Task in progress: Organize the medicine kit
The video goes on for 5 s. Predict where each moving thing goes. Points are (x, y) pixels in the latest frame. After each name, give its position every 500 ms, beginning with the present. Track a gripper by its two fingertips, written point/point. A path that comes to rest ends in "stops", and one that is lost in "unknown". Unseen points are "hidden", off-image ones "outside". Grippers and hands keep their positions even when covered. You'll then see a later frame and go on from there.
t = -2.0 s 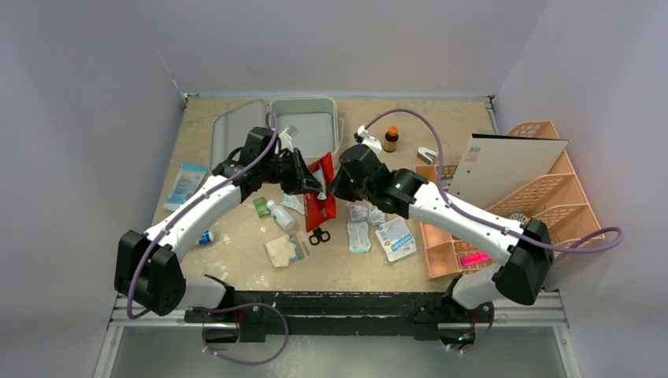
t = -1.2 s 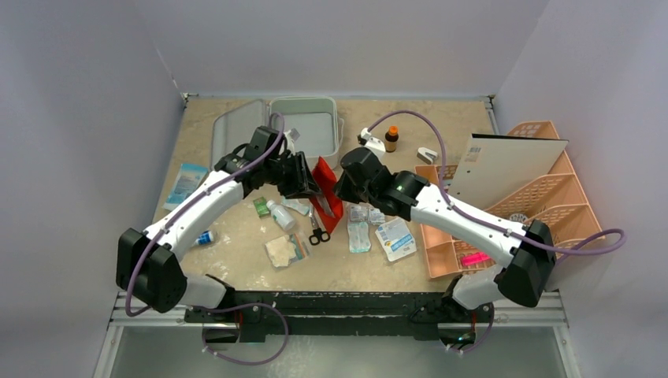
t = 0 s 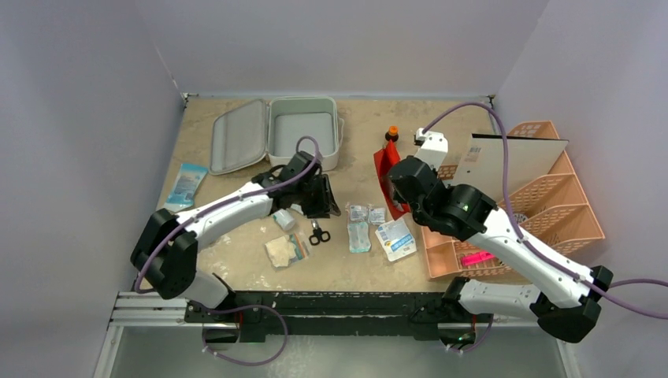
red zipper pouch: (391, 180) (399, 179) (401, 181) (400, 181) (394, 184) (379, 191) (365, 197) stops
small pale sachet: hidden (397, 189) (399, 191) (398, 191) (393, 194) (380, 203) hidden hidden hidden hidden hidden
wide light-blue dressing packet: (359, 237) (359, 237) (359, 237) (358, 238) (356, 234) (355, 219) (353, 204) (355, 200) (358, 199) stops
robot's left gripper: (332, 214)/(339, 212) (349, 228)/(357, 227) (348, 233)/(357, 232) (349, 234)/(354, 233) (350, 234)/(351, 234) (350, 214)/(351, 214) (344, 195)/(345, 195) (348, 192)/(349, 192) (349, 190)/(350, 190) (359, 189)/(360, 189) (360, 192)/(366, 190)
robot's right gripper: (401, 179)/(401, 179) (410, 180)/(410, 180) (413, 183)/(414, 183) (412, 182)/(412, 182) (410, 183)/(410, 183) (392, 190)/(393, 190) (374, 196)/(374, 196) (367, 194)/(367, 194) stops

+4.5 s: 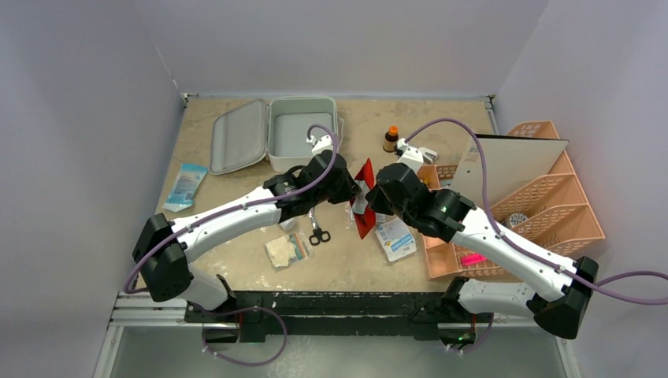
red zipper pouch: (364, 198) (366, 197) (367, 195) (372, 194) (377, 193) stops
wide light-blue dressing packet: (361, 197) (363, 200) (364, 204) (368, 203) (372, 203) stops
robot's left gripper: (359, 189)/(360, 189) (359, 192)/(366, 191) (326, 179)/(337, 178) (285, 173)/(297, 171) (284, 188)/(293, 186) (296, 200)/(304, 197) (300, 209)/(307, 206) (303, 206)/(304, 206) (296, 209)/(305, 205) (298, 209)/(304, 205) (304, 204)/(305, 203)
robot's right gripper: (368, 195)/(368, 195) (368, 196)/(369, 196) (374, 194)/(375, 194) (380, 195)/(380, 195) (384, 194)/(384, 194) stops

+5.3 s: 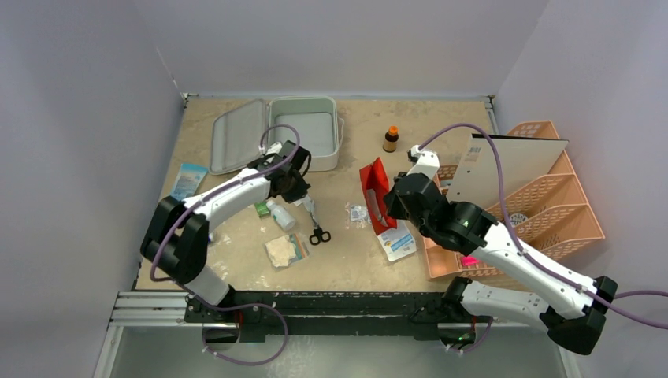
red zipper pouch: (377, 195) (372, 200) (372, 200) (376, 196) (376, 196) (375, 198) (374, 199) (375, 198) (376, 197) (375, 198) (361, 203)
wide light-blue dressing packet: (374, 205) (368, 209) (369, 208) (373, 206) (373, 206) (372, 207) (371, 208) (372, 207) (372, 206) (372, 207) (358, 212)
light-blue bandage strip: (305, 203) (305, 203) (305, 200) (306, 200) (307, 198) (307, 196) (307, 197) (308, 198) (310, 197) (317, 189) (324, 192)
robot's left gripper: (303, 195)/(304, 194) (296, 195)/(303, 192) (295, 191)/(302, 188) (294, 194)/(302, 191) (300, 191)/(300, 191) (304, 183)/(305, 183) (300, 190)/(309, 187) (301, 188)/(310, 186) (305, 189)/(306, 189) (311, 178)/(312, 178) (317, 180)/(318, 180)
robot's right gripper: (385, 197)/(385, 197) (377, 200)/(377, 200) (379, 199)/(380, 199) (384, 197)/(384, 197) (384, 197)/(384, 197) (382, 198)/(383, 198) (381, 198)/(381, 199) (383, 198)/(383, 198) (384, 197)/(384, 197) (382, 197)/(382, 197) (368, 201)/(368, 201)

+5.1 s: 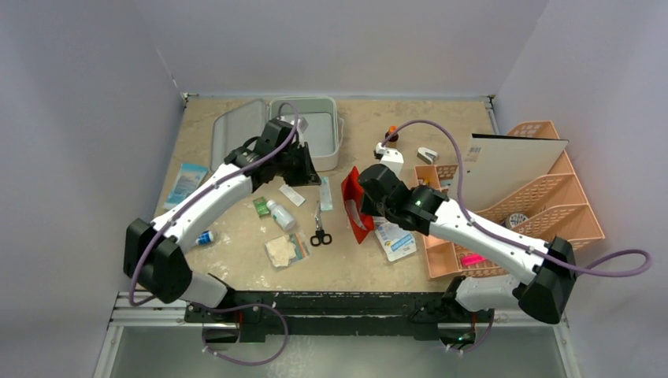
red zipper pouch: (357, 205) (341, 205) (339, 207) (340, 206) (352, 200) (361, 198) (368, 196) (373, 196) (375, 194) (374, 195) (364, 200)
wide light-blue dressing packet: (354, 213) (340, 214) (337, 214) (339, 213) (350, 208) (358, 206) (366, 205) (371, 204) (373, 203) (372, 203) (362, 208)
light-blue bandage strip: (326, 193) (340, 196) (337, 198) (340, 202) (349, 194) (357, 193) (365, 191) (370, 190) (373, 189) (371, 190) (361, 194)
white bandage strip: (292, 194) (292, 194) (292, 194) (292, 194) (292, 194) (292, 194) (292, 194) (292, 194) (294, 195) (298, 196) (306, 187)
robot's left gripper: (320, 181)/(321, 181) (335, 184)/(336, 183) (328, 190)/(329, 190) (320, 186)/(333, 182) (287, 183)/(316, 175) (284, 192)/(305, 181) (286, 197)/(303, 187) (282, 198)/(297, 188) (287, 196)/(295, 191) (295, 195)/(296, 194) (300, 188)/(301, 187)
robot's right gripper: (362, 201)/(362, 201) (347, 200)/(347, 200) (345, 201)/(345, 201) (348, 200)/(348, 200) (360, 197)/(360, 197) (369, 197)/(369, 197) (377, 196)/(377, 196) (381, 197)/(381, 197) (384, 196)/(384, 196) (383, 196)/(384, 196) (371, 202)/(371, 202)

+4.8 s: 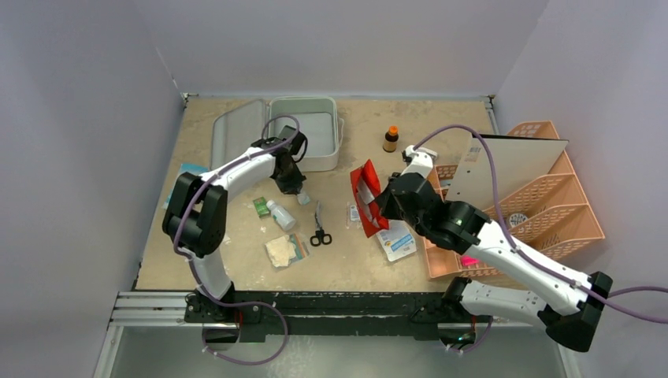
red zipper pouch: (368, 198) (355, 202) (343, 198) (338, 196) (333, 195) (337, 198) (352, 208) (342, 227) (338, 236) stops
wide light-blue dressing packet: (366, 207) (353, 210) (341, 206) (335, 204) (331, 204) (335, 205) (350, 214) (342, 232) (338, 240) stops
light-blue bandage strip: (365, 193) (352, 197) (341, 194) hidden hidden (336, 197) (348, 206) (338, 227) (332, 236) stops
white bandage strip: (301, 193) (316, 176) (331, 180) (330, 186) (329, 194) (331, 197) (345, 205) (345, 228) (345, 239) stops
robot's left gripper: (297, 192)/(298, 191) (311, 174)/(312, 173) (331, 179)/(332, 178) (329, 185)/(329, 185) (328, 184)/(332, 183) (320, 184)/(329, 182) (310, 192)/(318, 199) (319, 196)/(323, 205) (321, 207)/(323, 216) (320, 213)/(321, 219) (319, 213)/(320, 220)
robot's right gripper: (377, 198)/(377, 198) (361, 202)/(361, 202) (348, 193)/(348, 193) (343, 190)/(343, 190) (337, 189)/(337, 189) (341, 194)/(341, 194) (359, 205)/(359, 205) (356, 226)/(356, 225) stops

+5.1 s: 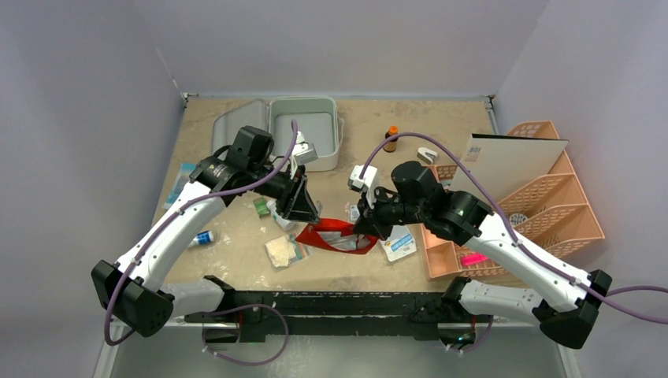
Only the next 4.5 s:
red zipper pouch: (337, 236) (337, 236) (337, 236) (337, 235) (338, 234) (332, 216) (322, 184) (316, 178) (322, 172) (331, 171)
robot's left gripper: (319, 214)/(320, 219) (318, 213)/(319, 219) (316, 213)/(318, 220) (318, 213)/(319, 217) (318, 217)/(318, 218) (319, 198)/(319, 199) (314, 166)/(315, 166) (315, 162)/(316, 162) (316, 160)/(316, 160) (314, 166)/(315, 166)
robot's right gripper: (353, 228)/(353, 228) (352, 228)/(352, 228) (352, 228)/(352, 228) (351, 227)/(351, 227) (350, 226)/(350, 226) (337, 211)/(350, 198) (317, 198)/(323, 193) (304, 191)/(312, 185) (305, 179)/(307, 178) (318, 189)/(319, 189)

